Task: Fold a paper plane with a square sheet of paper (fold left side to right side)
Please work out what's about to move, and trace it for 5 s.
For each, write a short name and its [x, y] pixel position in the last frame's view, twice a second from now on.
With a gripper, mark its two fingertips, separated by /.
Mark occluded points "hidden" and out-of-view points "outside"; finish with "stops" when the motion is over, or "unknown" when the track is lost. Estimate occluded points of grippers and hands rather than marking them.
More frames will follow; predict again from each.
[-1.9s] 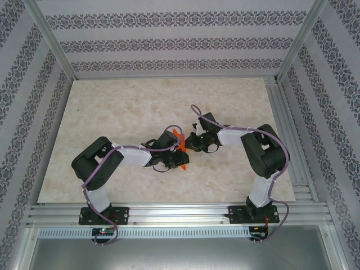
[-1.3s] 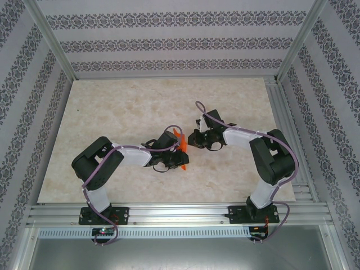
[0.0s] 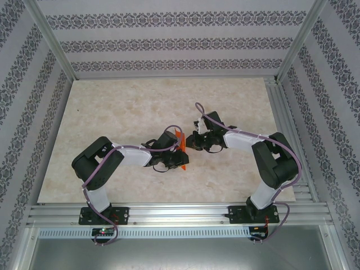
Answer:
robot's left gripper: [185, 164]/[188, 163] [185, 164]/[188, 163] [185, 164]/[188, 163] [185, 164]/[188, 163] [185, 164]/[189, 162] [183, 155]/[188, 153] [180, 147]/[184, 144] [180, 144]/[183, 142] stops

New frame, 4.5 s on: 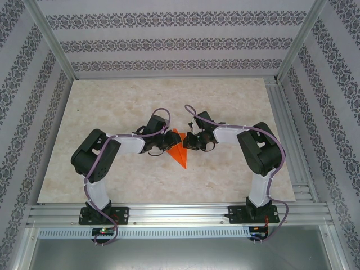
robot's right gripper: [183, 147]/[184, 148] [183, 148]/[184, 148] [183, 141]/[186, 142] [182, 159]/[183, 160] [182, 162]/[184, 162] stops

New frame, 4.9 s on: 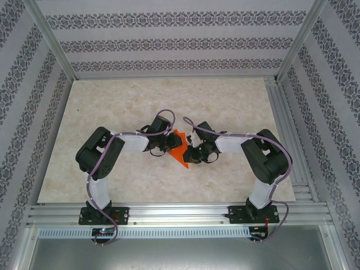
robot's right gripper: [183, 162]/[185, 163] [184, 163]/[185, 163] [186, 166]/[187, 167] [187, 166]/[188, 166] [184, 164]/[185, 164] [188, 171]/[190, 171] [182, 159]/[184, 160] stops

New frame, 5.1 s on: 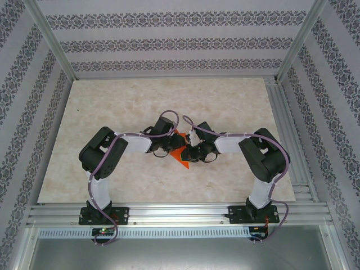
robot's left gripper: [182, 145]/[184, 144] [178, 140]/[181, 139] [176, 132]/[179, 131] [162, 123]/[166, 121] [167, 122]/[171, 120] [179, 136]/[183, 135] [180, 136]/[183, 134] [179, 136]/[183, 134] [180, 136]/[183, 135] [180, 135]/[184, 134] [174, 118]/[181, 115]
robot's right gripper: [181, 161]/[182, 161] [182, 160]/[182, 160] [182, 159]/[183, 159] [182, 158]/[183, 159] [182, 159]/[183, 159] [182, 159]/[183, 159] [182, 153]/[183, 153] [181, 150]/[182, 151] [184, 157]/[185, 158] [192, 157]/[194, 158] [192, 146]/[198, 148]

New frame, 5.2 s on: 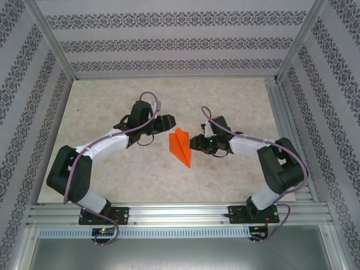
orange paper sheet: [181, 146] [180, 138] [179, 131] [178, 124] [177, 121] [177, 118] [178, 115] [179, 113] [187, 113] [192, 128] [191, 141]
robot's left gripper: [168, 125]/[175, 122] [162, 140]/[170, 136] [164, 130]/[171, 125] [170, 116]/[174, 112] [174, 115]/[177, 112] [177, 111]/[177, 111] [178, 109]/[178, 109] [179, 105]/[179, 105] [171, 110]/[175, 107] [130, 119]/[140, 115] [116, 127]/[128, 122]
robot's right gripper: [189, 147]/[195, 149] [186, 146]/[186, 146] [186, 132]/[186, 132] [185, 124]/[185, 124] [182, 122]/[182, 122] [183, 119]/[183, 120] [185, 126]/[189, 130] [178, 127]/[179, 128] [187, 129]/[187, 129] [194, 138]/[195, 138] [190, 152]/[195, 148]

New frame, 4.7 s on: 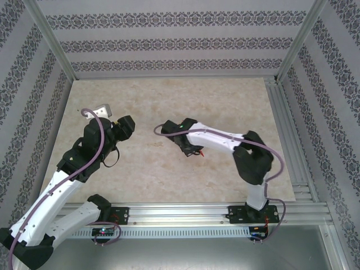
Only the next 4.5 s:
orange paper sheet: [192, 138] [190, 143] [191, 144] [193, 144] [193, 144] [193, 143] [193, 142] [191, 145] [191, 150] [192, 150]
robot's left gripper: [119, 124]/[130, 119] [119, 129]/[131, 124] [159, 144]/[169, 140] [179, 139]/[185, 136] [183, 139]/[187, 137] [188, 136]/[188, 136] [187, 133]/[187, 133] [185, 136]/[186, 136] [159, 134]/[166, 132] [175, 159]/[184, 163]
robot's right gripper: [197, 147]/[198, 146] [181, 158]/[191, 149] [200, 139]/[217, 139] [202, 137]/[216, 142] [207, 137]/[218, 143] [207, 136]/[214, 141] [202, 135]/[206, 139] [198, 134]/[199, 135] [197, 140]/[197, 140] [200, 140]/[200, 140]

